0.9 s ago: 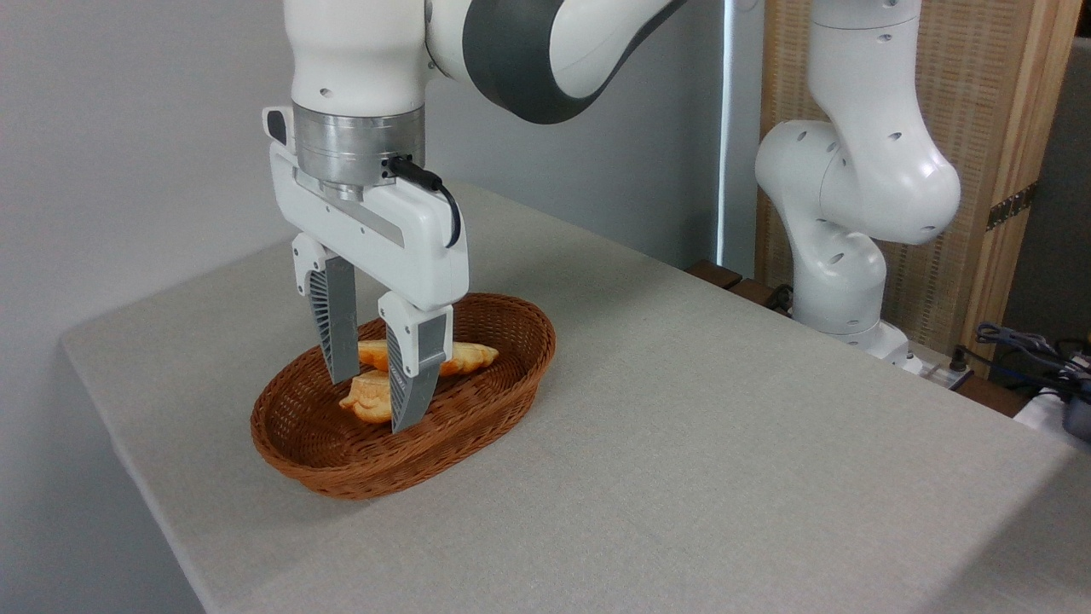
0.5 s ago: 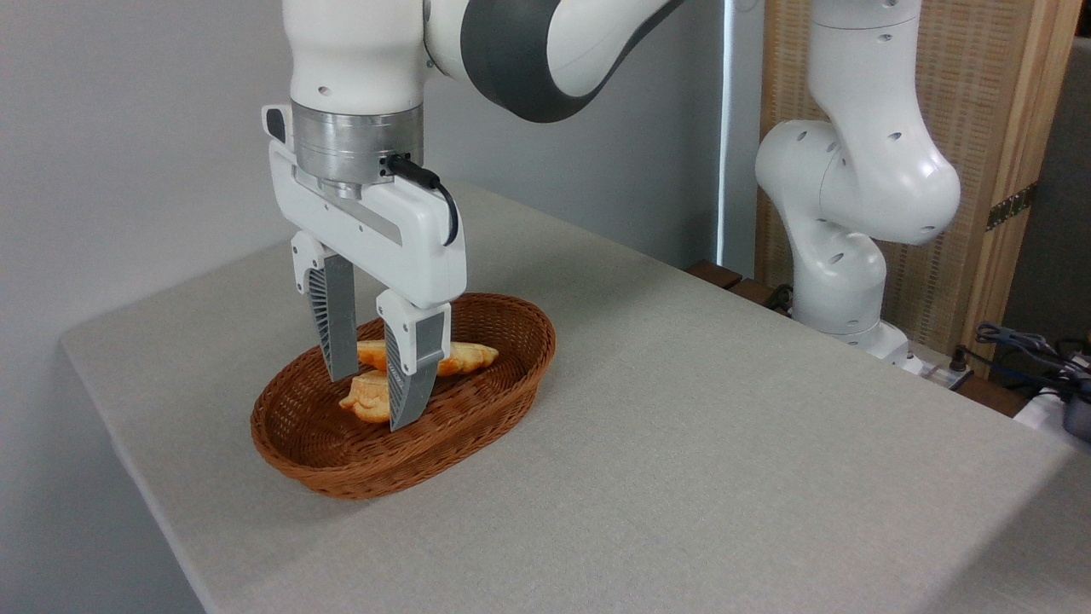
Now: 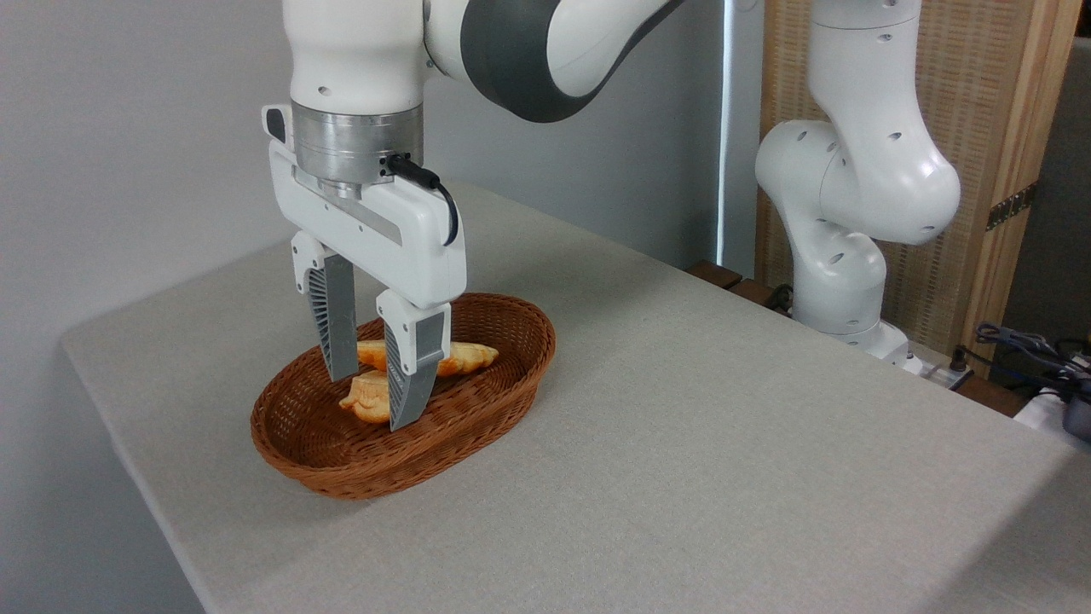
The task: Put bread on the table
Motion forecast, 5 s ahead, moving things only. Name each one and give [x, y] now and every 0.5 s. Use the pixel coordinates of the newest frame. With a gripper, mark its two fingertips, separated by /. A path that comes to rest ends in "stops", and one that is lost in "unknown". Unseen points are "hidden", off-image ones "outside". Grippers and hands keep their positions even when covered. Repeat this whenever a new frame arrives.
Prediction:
robot gripper: [402, 426]/[343, 379] [402, 422]/[343, 375] [412, 399]/[363, 355] [423, 375]/[383, 335] [432, 368]/[402, 333] [435, 372]/[413, 338] [436, 376]/[419, 344] [430, 368]/[421, 351] [422, 356]/[412, 342] [431, 357]/[415, 342] [458, 381]/[436, 364]

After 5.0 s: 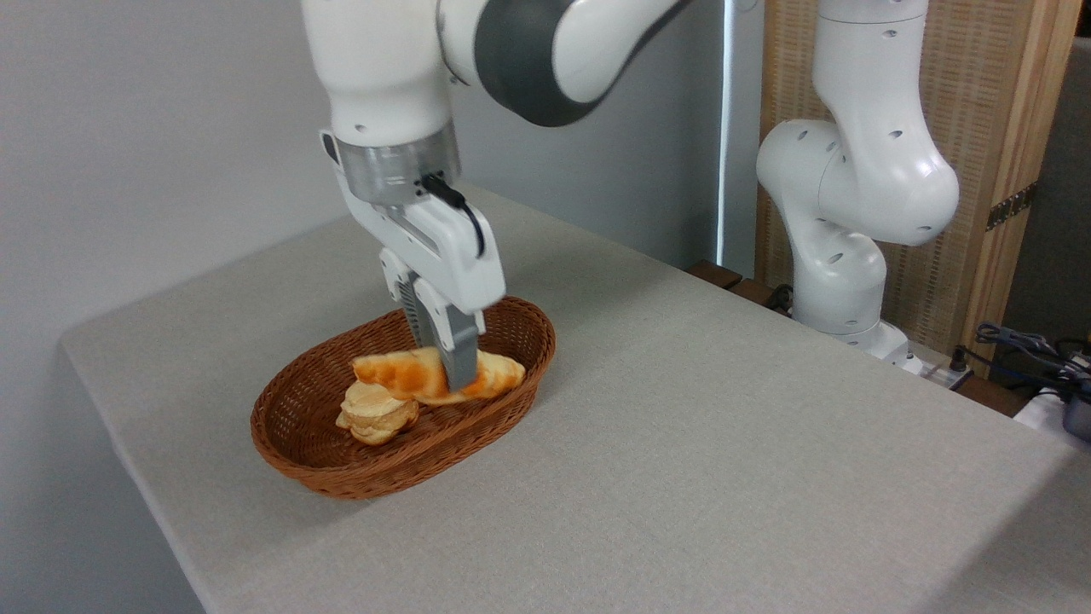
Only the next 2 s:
long golden bread: [438, 375] [486, 433] [501, 457] [506, 496] [510, 527]
robot gripper: [462, 385]/[440, 368] [508, 445]/[488, 426] [527, 469]/[506, 450] [512, 465]/[471, 427] [499, 462]/[443, 408]

